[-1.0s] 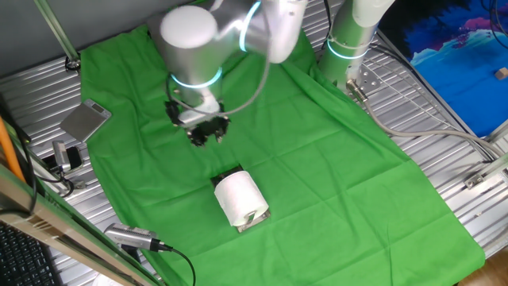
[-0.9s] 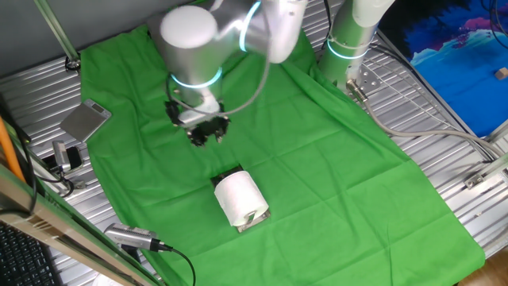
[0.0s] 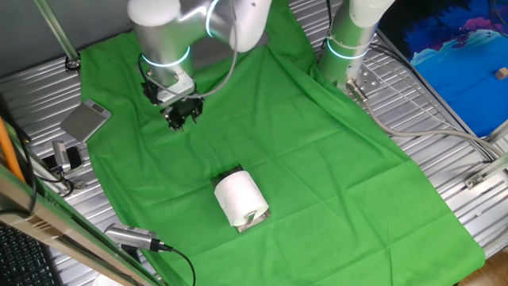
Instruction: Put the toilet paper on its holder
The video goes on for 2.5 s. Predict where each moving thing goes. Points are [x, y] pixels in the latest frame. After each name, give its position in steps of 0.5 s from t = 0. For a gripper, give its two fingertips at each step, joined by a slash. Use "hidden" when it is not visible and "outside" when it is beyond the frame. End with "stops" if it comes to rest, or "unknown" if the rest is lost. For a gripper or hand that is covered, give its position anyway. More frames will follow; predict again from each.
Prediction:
gripper: [193, 123]/[183, 129] [199, 125]/[188, 131] [201, 126]/[188, 130] [197, 123]/[184, 128] [180, 115]/[163, 124] [173, 111]/[156, 121]

